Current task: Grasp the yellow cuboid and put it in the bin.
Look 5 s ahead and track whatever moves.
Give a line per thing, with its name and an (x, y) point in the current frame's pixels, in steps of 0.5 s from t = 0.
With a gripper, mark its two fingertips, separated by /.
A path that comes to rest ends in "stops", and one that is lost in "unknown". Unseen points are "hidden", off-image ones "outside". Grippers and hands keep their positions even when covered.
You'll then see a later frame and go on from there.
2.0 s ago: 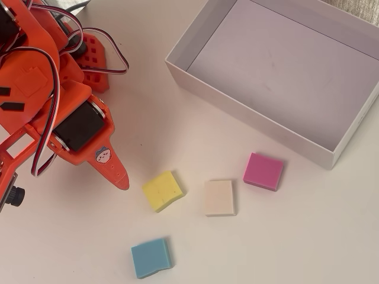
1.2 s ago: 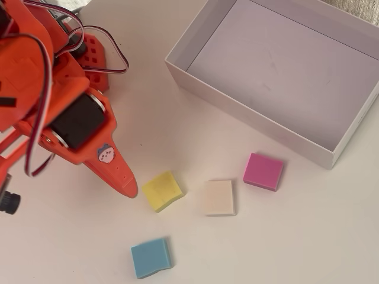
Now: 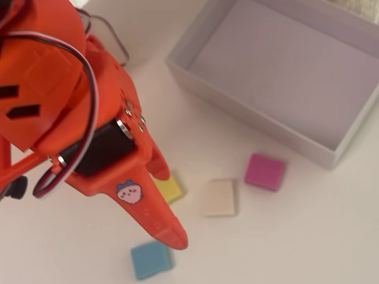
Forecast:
yellow cuboid: (163, 191) (163, 191) (163, 191) (163, 191) (163, 191) (163, 191) (163, 192) (190, 178) (234, 154) hidden hidden
gripper: (166, 177)/(182, 236) (164, 170)/(187, 231) (148, 158)/(172, 213) (145, 164)/(167, 217) (155, 169)/(175, 212) (158, 169)/(174, 202) (159, 174)/(168, 193) (160, 182)/(168, 195) (203, 211)/(216, 217) (252, 41)/(267, 27) (246, 53)/outside

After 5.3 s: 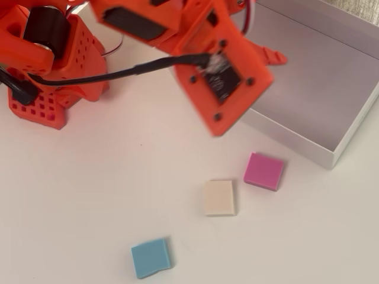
gripper: (282, 59)/outside (145, 176)/(178, 192) (124, 192)/(139, 211) (120, 186)/(120, 186) stops

